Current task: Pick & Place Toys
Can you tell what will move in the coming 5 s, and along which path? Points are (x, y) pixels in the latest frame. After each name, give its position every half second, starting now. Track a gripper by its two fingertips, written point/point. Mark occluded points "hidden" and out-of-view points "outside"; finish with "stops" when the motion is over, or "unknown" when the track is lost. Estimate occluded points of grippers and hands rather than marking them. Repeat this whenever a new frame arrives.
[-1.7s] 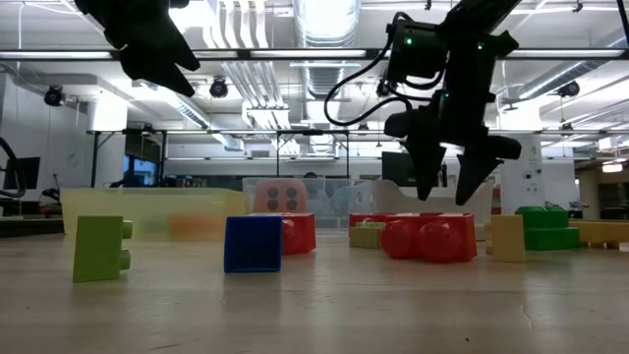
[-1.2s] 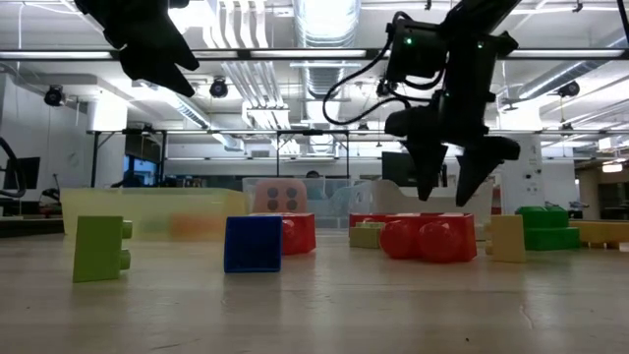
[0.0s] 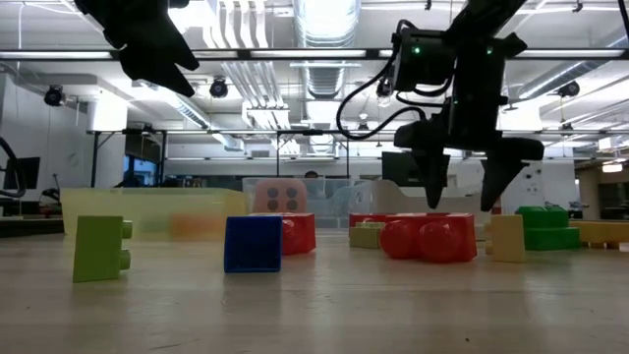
flat white block: hidden hidden hidden hidden hidden (416, 148) (419, 168) (420, 186) hidden hidden hidden
robot's right gripper: (433, 209)/(483, 212) (432, 212)/(486, 215) (439, 241)/(490, 237) (449, 238)/(486, 235) (444, 175)/(467, 173) (418, 147)/(420, 138) (407, 174)/(415, 167) (410, 194)/(424, 189) (410, 205)/(432, 202) (399, 220)/(422, 217) (402, 222)/(425, 220)

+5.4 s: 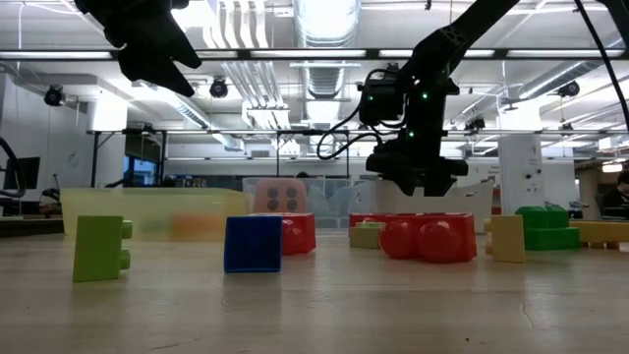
robot's left gripper: (193, 95)/(198, 68) (193, 95)/(198, 68) (193, 95)/(197, 68) (193, 95)/(197, 68) (193, 95)/(196, 68) (193, 95)/(196, 68) (192, 95)/(196, 68) (205, 107)/(205, 84) (176, 162)/(134, 133) (168, 188)/(57, 183) (165, 213)/(17, 230)
robot's right gripper: (402, 222)/(425, 221) (400, 223)/(428, 221) (401, 215)/(425, 214) (405, 211)/(430, 209) (409, 217)/(438, 213) (409, 212)/(438, 209) (414, 188)/(443, 185) (427, 121)/(452, 126) (406, 97)/(421, 119) (401, 96)/(413, 117) (401, 96)/(413, 116)

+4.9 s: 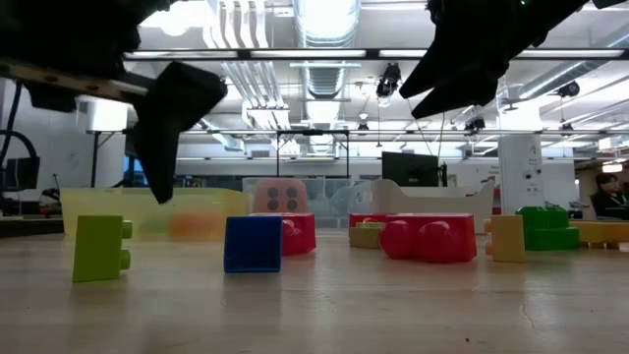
lime green block: (100, 248) (100, 248) (104, 249) (137, 139) (216, 95) (168, 173) (147, 202) (131, 216) (129, 221) stops
robot's left gripper: (165, 203)/(6, 214) (153, 237)/(57, 256) (126, 249)/(93, 256) (156, 144)/(141, 143) (211, 103)/(216, 100) (161, 173)/(168, 174) (140, 191)/(146, 193) (124, 212)/(131, 214) (124, 214)/(134, 216) (124, 215)/(137, 218) (111, 190)/(133, 196)

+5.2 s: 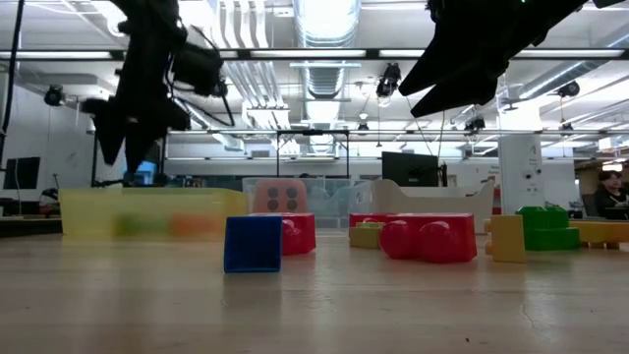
robot's left gripper: (109, 164)/(129, 170) (102, 112)/(107, 111) (55, 83)/(7, 57) outside outside outside outside outside outside stops
robot's right gripper: (401, 94)/(412, 115) (399, 92)/(410, 113) outside/(419, 43) outside/(462, 35) outside outside outside outside outside outside outside

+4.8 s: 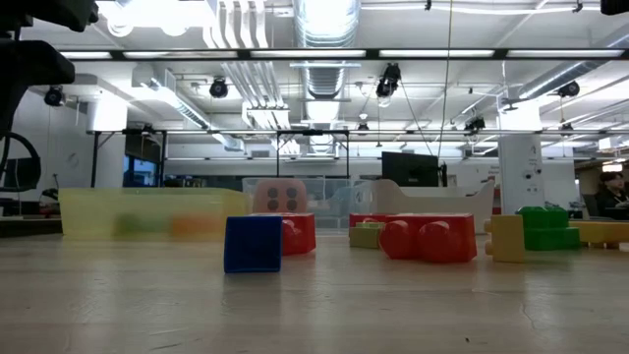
robot's right gripper: outside outside outside outside outside outside outside outside outside outside outside/(579, 31)

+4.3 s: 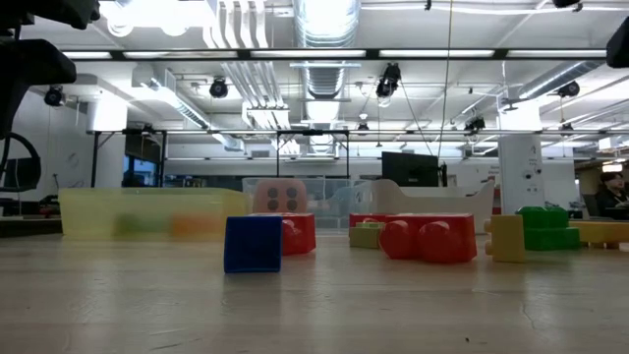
large teal die: hidden hidden hidden (355, 96) (343, 134) (334, 168) (335, 187) (331, 200) (330, 197) stops
robot's left gripper: outside outside outside (109, 107)/(84, 96) (110, 97)/(85, 75) stops
robot's right gripper: outside outside (448, 0)/(439, 31) (354, 86)/(352, 88) (340, 141)/(333, 139) (333, 155)/(327, 158) (329, 175)/(325, 179) (332, 193)/(328, 196) (331, 192)/(327, 197) (331, 184)/(327, 189) (326, 181)/(323, 186)

